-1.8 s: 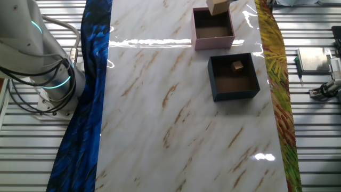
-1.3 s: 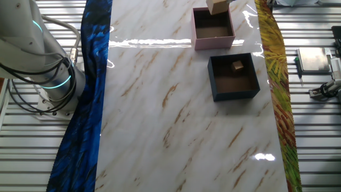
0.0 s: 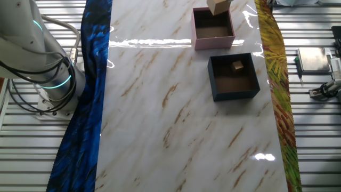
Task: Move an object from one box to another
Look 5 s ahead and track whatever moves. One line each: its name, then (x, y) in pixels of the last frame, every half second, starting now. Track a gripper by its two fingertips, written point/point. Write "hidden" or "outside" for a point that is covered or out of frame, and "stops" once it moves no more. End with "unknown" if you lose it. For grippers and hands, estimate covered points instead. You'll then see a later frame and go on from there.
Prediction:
large wooden cube: (218, 5) (221, 1) (220, 1) (216, 5) (213, 10) (212, 11) (212, 11) (212, 11) (210, 13) (208, 16) (207, 18)
gripper: outside outside outside outside/(224, 1) outside/(222, 8) outside/(222, 8) outside/(222, 8) outside/(223, 8) outside/(222, 8) (212, 1)/(218, 13) (211, 7)/(215, 19)

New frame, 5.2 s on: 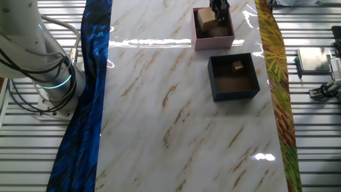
gripper: (211, 9)/(216, 20) (211, 9)/(215, 21) (211, 9)/(215, 21) (210, 9)/(215, 21) (210, 11)/(214, 23) (210, 14)/(214, 26) stops

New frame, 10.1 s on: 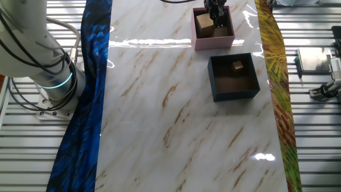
gripper: (208, 15)/(214, 27) (207, 13)/(215, 28) (207, 13)/(216, 28) (207, 12)/(216, 28) (207, 13)/(216, 28) (207, 12)/(216, 28) (211, 5)/(221, 21) (214, 3)/(223, 19) (215, 4)/(223, 19) (215, 7)/(221, 18) (218, 12)/(219, 14)

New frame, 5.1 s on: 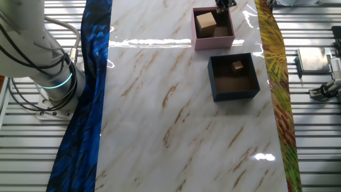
gripper: (218, 12)/(219, 13) (218, 13)/(218, 13) (220, 19)/(220, 19) (225, 27)/(225, 27) (225, 27)/(225, 27) (225, 28)/(225, 28) (230, 41)/(230, 41) (230, 42)/(230, 42) (230, 42)/(230, 42) (230, 43)/(230, 43) (236, 55)/(236, 55)

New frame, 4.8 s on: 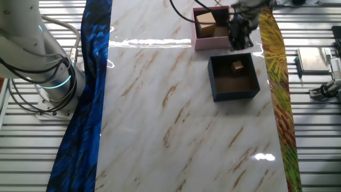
gripper: (233, 50)/(233, 50) (240, 60)/(240, 60) (239, 61)/(239, 61) (240, 61)/(240, 61) (239, 60)/(240, 62) (236, 56)/(243, 65) stops

